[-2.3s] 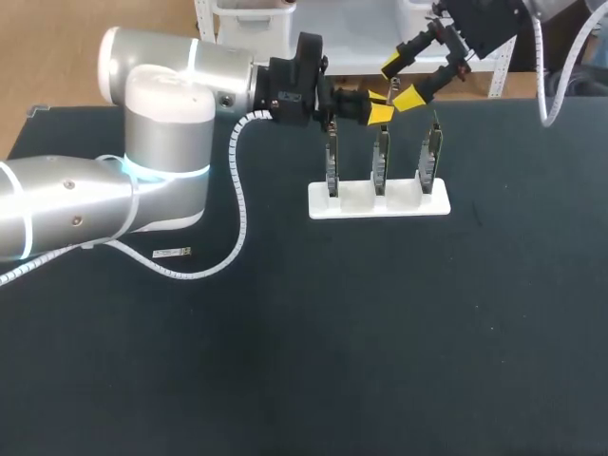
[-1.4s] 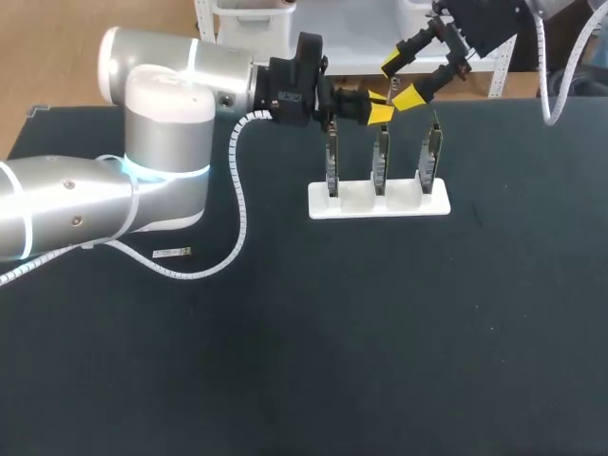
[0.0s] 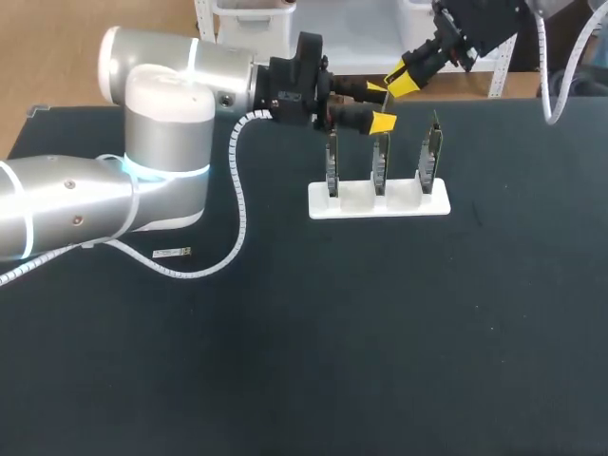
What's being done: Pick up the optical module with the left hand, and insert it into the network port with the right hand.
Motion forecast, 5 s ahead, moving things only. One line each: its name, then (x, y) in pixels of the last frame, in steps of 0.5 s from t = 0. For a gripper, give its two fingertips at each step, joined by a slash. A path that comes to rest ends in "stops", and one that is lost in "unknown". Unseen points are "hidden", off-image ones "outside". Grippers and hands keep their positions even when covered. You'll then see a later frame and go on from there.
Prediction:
robot's left gripper: (387, 99)/(392, 120) (389, 87)/(394, 121) (358, 82)/(364, 116) (357, 86)/(363, 125) (356, 91)/(362, 130) (355, 91)/(362, 129) (357, 93)/(364, 131) stops

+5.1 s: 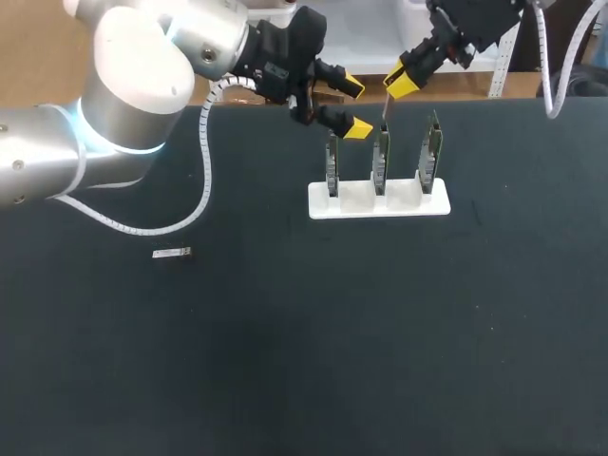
robot's right gripper: (391, 91)/(389, 87) (391, 93)/(389, 88) (389, 93)/(388, 88) (390, 97)/(389, 93) (388, 98)/(387, 93) (384, 101)/(382, 96) stops

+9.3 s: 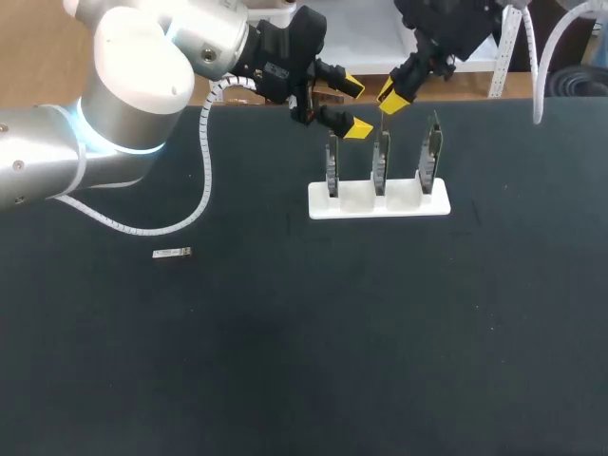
small silver optical module: (385, 117) (384, 117) (384, 118) (384, 118) (384, 118) (384, 118) (384, 118) (384, 120) (384, 124) (384, 129) (384, 132)
robot's right gripper: (384, 108)/(383, 103) (385, 111)/(380, 91) (402, 110)/(397, 79) (405, 116)/(402, 82) (404, 101)/(403, 91) (391, 93)/(391, 93) (384, 93)/(384, 93) (382, 97)/(382, 97) (380, 102)/(380, 102) (379, 111)/(379, 111) (379, 113)/(379, 113)

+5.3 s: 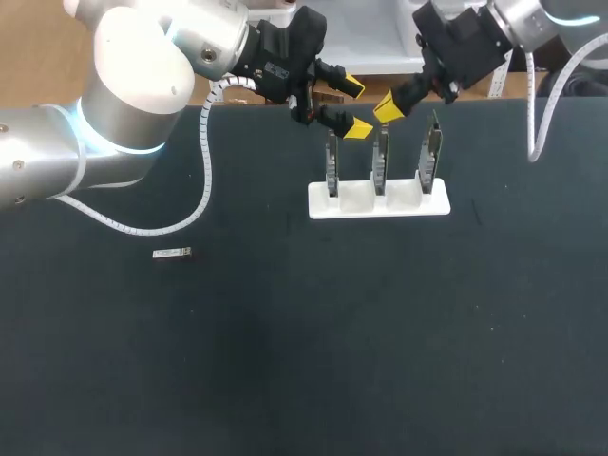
robot's right gripper: (378, 115)/(378, 115) (378, 117)/(378, 117) (378, 119)/(378, 119) (378, 119)/(378, 119) (384, 98)/(383, 98) (431, 101)/(431, 101) (457, 110)/(457, 110) (462, 110)/(462, 109) (460, 109)/(460, 109) (460, 113)/(457, 102) (463, 123)/(454, 94)

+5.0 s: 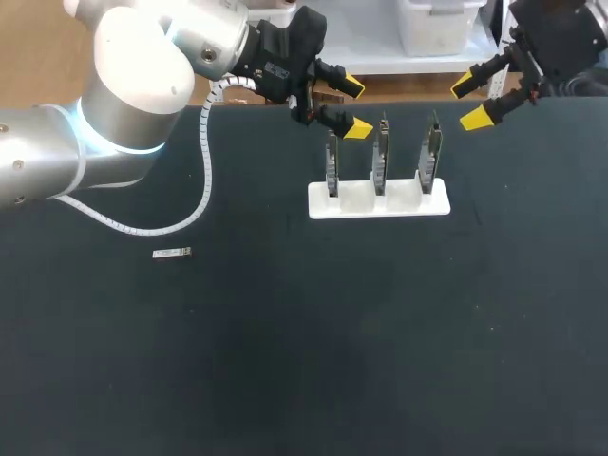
robot's left gripper: (360, 93)/(367, 130) (354, 61)/(363, 102) (272, 67)/(287, 113) (199, 104)/(211, 155) (191, 138)/(193, 183) (195, 136)/(197, 180) (153, 160)/(159, 202) (145, 186)/(146, 228) (136, 204)/(142, 245) (141, 222)/(147, 264) (150, 225)/(155, 268)

